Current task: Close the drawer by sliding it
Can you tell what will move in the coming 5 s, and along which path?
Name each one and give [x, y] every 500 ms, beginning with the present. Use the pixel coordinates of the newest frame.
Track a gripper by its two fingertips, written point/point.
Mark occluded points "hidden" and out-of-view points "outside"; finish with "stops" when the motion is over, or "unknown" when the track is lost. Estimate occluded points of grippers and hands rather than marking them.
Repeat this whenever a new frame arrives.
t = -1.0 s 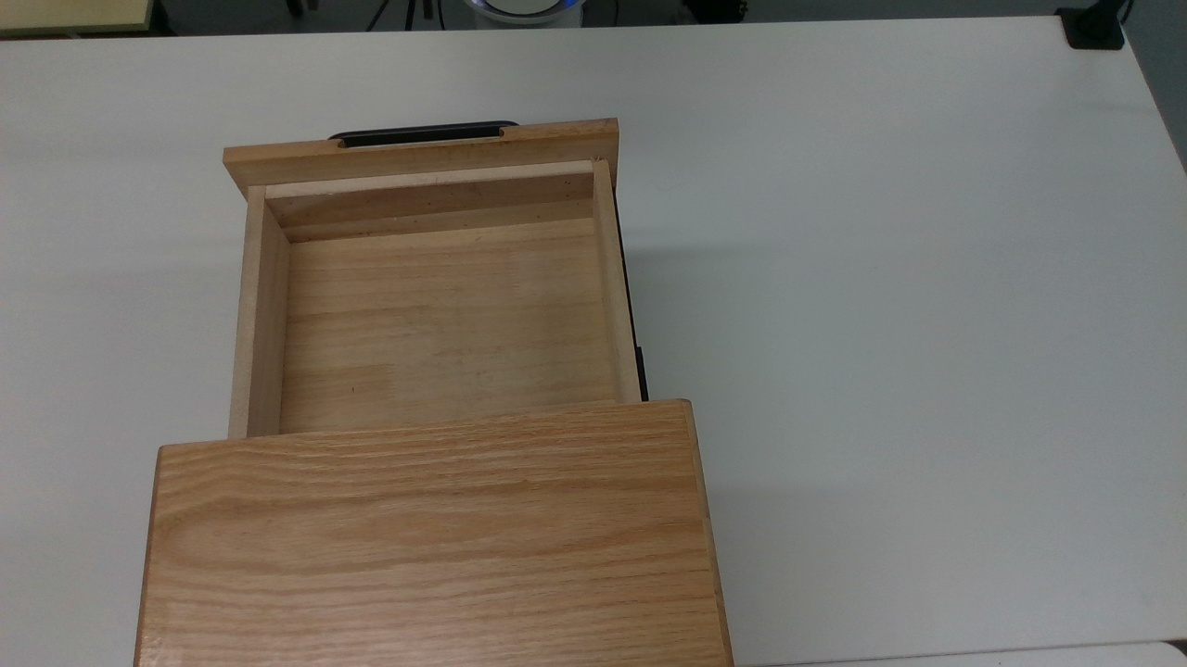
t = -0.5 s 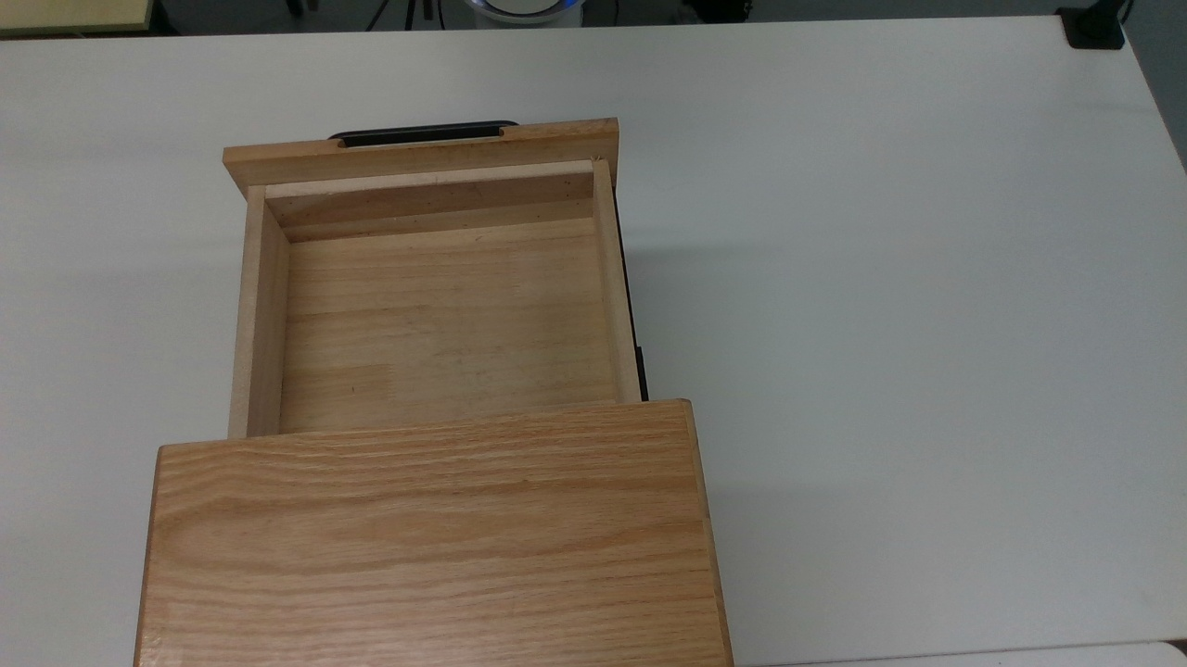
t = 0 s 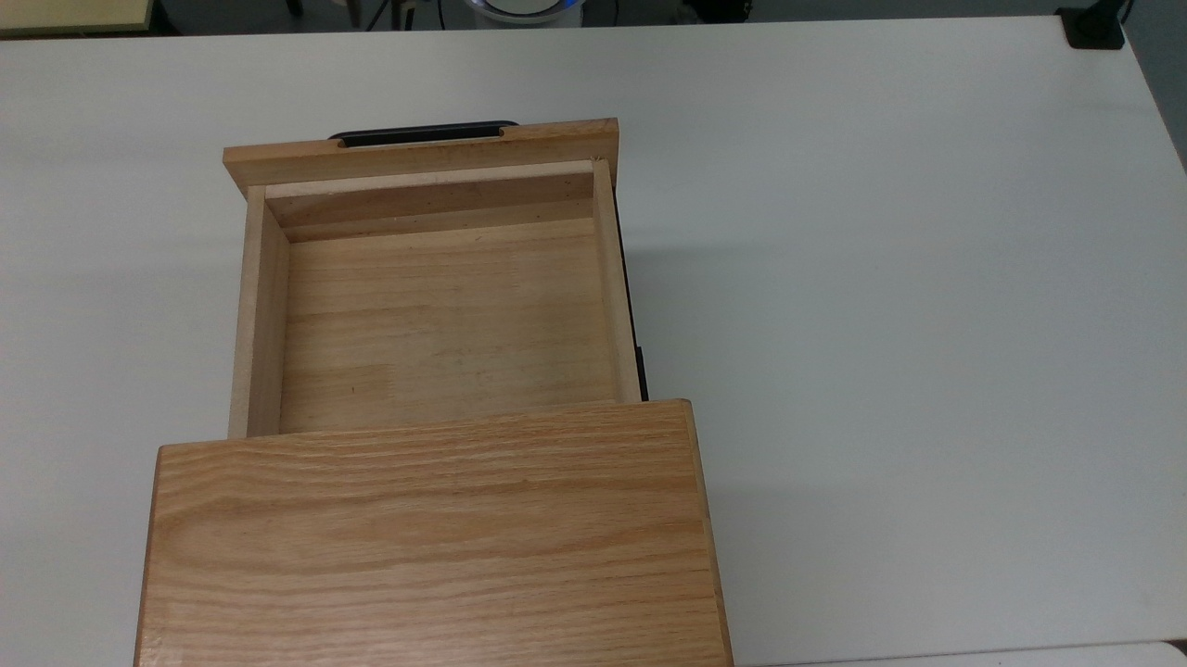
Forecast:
wooden drawer with black handle: [434, 291] [434, 291] [434, 303] [434, 337] [435, 401] [436, 489] [438, 562] [438, 591] stops
gripper: [363, 22]/[402, 24] [418, 56]/[437, 55] [423, 118]/[440, 116] [417, 175]/[432, 174] [409, 237]/[422, 237] [430, 340]/[439, 341] [423, 397]/[432, 398] [422, 404]/[430, 405] [405, 349]/[416, 350] [411, 117]/[496, 123] [389, 33]/[490, 36]

